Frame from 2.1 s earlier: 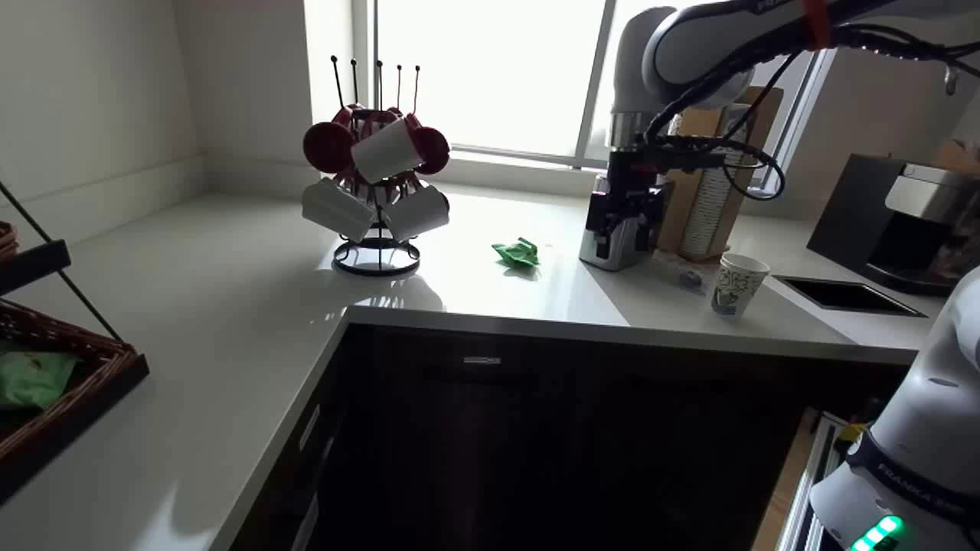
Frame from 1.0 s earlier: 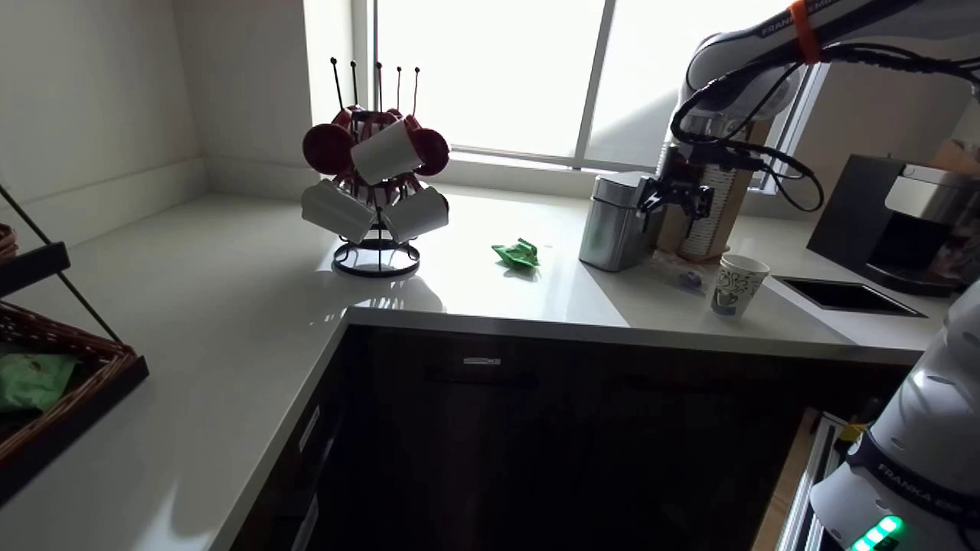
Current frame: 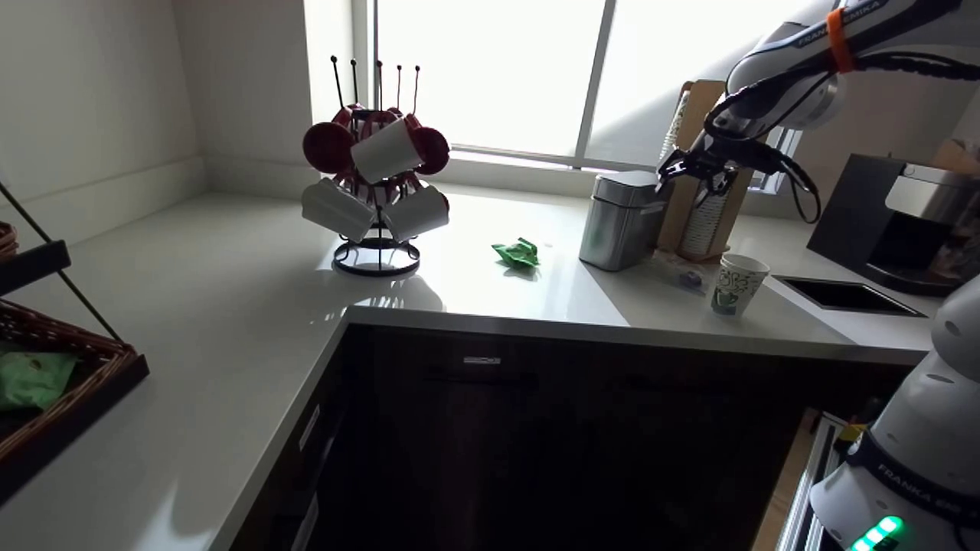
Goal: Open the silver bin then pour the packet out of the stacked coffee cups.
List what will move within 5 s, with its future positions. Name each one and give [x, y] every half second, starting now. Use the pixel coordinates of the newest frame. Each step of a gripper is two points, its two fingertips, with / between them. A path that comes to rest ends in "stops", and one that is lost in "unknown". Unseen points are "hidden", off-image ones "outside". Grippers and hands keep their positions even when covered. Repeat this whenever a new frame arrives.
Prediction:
gripper: [695, 207]/[660, 194] [706, 203]/[671, 187] [701, 199]/[667, 182] [686, 192]/[657, 171] [673, 191]/[645, 170] [663, 191]/[636, 169] [658, 190]/[632, 168] [657, 189]/[631, 166] [657, 188]/[631, 165] [659, 181]/[634, 158] [660, 165]/[636, 141]

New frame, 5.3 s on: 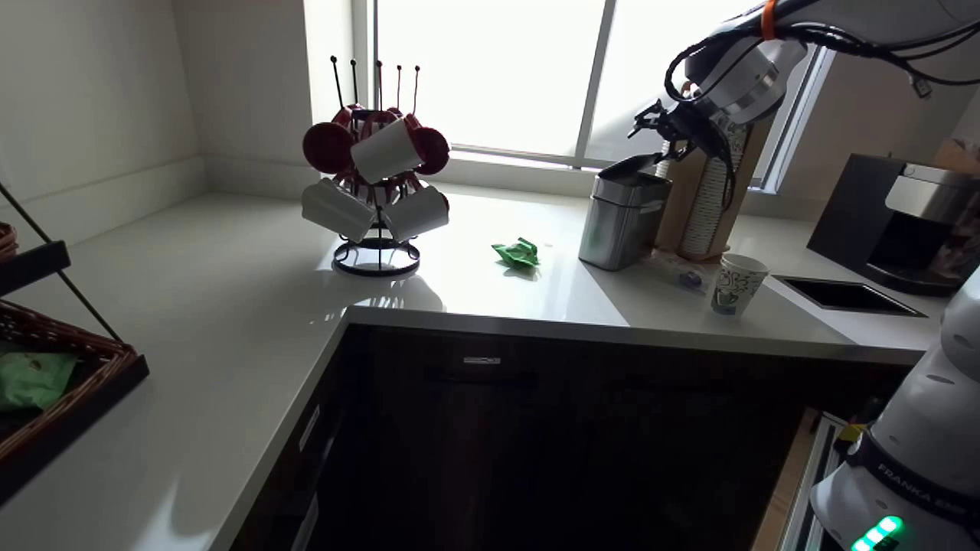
silver bin lid: [631, 165] [629, 161] [625, 158] [619, 154] stops
gripper: [655, 161]/[631, 138] [645, 157]/[621, 133] [637, 151]/[614, 127] [628, 139]/[605, 115] [621, 135]/[598, 112] [622, 130]/[600, 107] [640, 128]/[616, 105] [664, 138]/[635, 119] [688, 165]/[656, 153] [703, 190]/[674, 184] [706, 209]/[680, 207]

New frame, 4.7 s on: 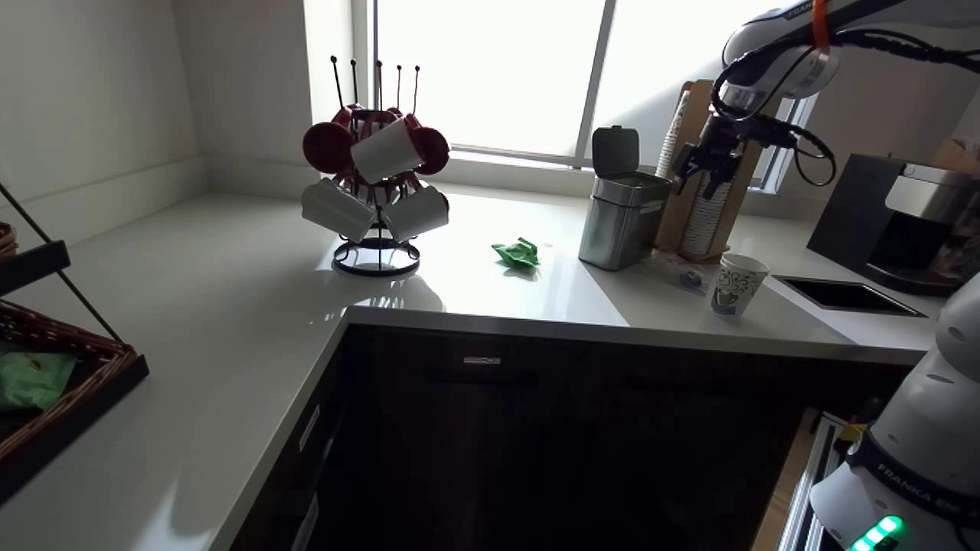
stacked patterned paper cups: [737, 285] [737, 285] [737, 285] [737, 285] [737, 285] [737, 285] [735, 286] [725, 286] [710, 285] [689, 283] [687, 285]
gripper: [706, 200]/[678, 196] [706, 220]/[681, 219] [720, 237]/[693, 237] [743, 251]/[715, 253] [746, 257]/[719, 260] [738, 266]/[726, 268] [734, 267]/[732, 268] [734, 266]/[733, 266] [711, 261]/[709, 260] [691, 257]/[690, 255] [690, 260]/[688, 258]

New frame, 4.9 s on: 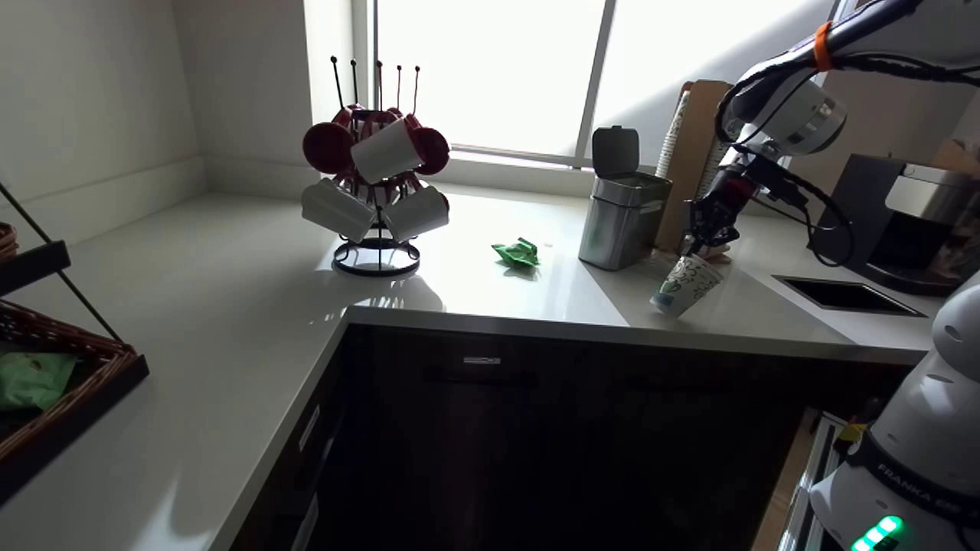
stacked patterned paper cups: [686, 285] [691, 287] [697, 290] [702, 294] [707, 297] [707, 292] [705, 291] [702, 292] [694, 288] [683, 280] [670, 272]
gripper: [690, 260]/[688, 258] [695, 260]/[693, 259] [706, 264]/[703, 263] [719, 275]/[717, 274] [727, 280]/[724, 280] [722, 275]/[720, 274] [719, 271]/[711, 268] [722, 276]/[691, 266] [707, 272]/[671, 252] [682, 269]/[663, 255] [664, 260]/[662, 258]

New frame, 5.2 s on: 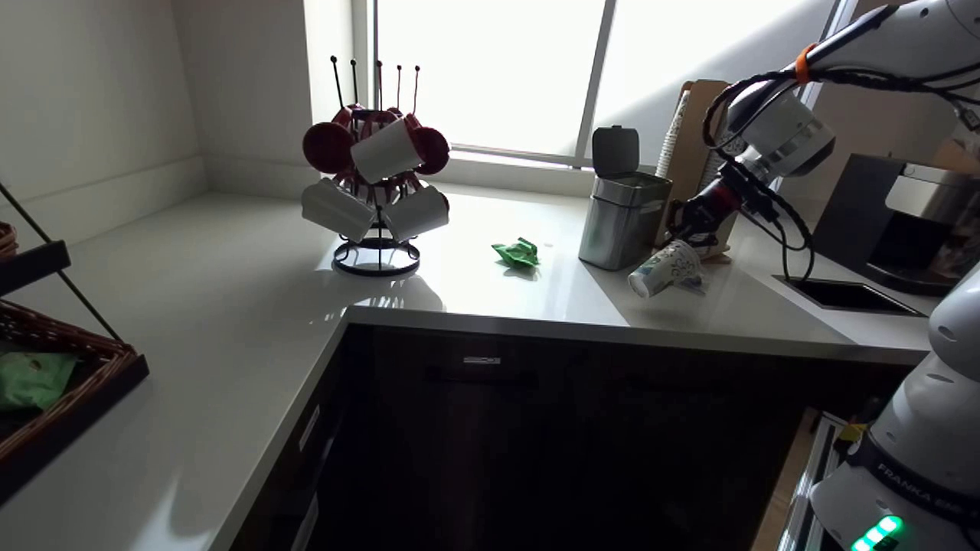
stacked patterned paper cups: [665, 268] [673, 231] [689, 190] [697, 173] [694, 171] [671, 188] [658, 205] [659, 219] [661, 234] [668, 244] [662, 248]
small purple packet: hidden hidden hidden [683, 274] [734, 290] [743, 292] stops
gripper: [663, 254]/[662, 253] [671, 217]/[670, 215] [686, 177]/[686, 175] [696, 163]/[696, 160] [695, 160]/[695, 158] [672, 174]/[672, 172] [656, 187]/[655, 185] [648, 204]/[647, 203] [643, 225]/[641, 226] [658, 232]/[656, 233] [649, 235]/[647, 235]

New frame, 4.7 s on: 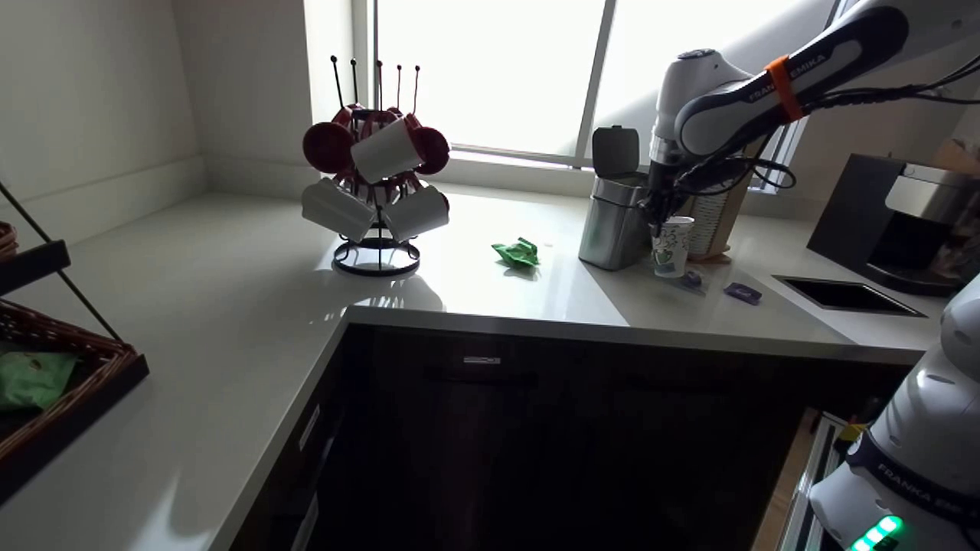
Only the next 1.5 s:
stacked patterned paper cups: [671, 246] [658, 249] [643, 265] [643, 265]
gripper: [658, 234]/[656, 235] [645, 235]/[643, 235] [647, 235]/[632, 238] [662, 223]/[628, 226]

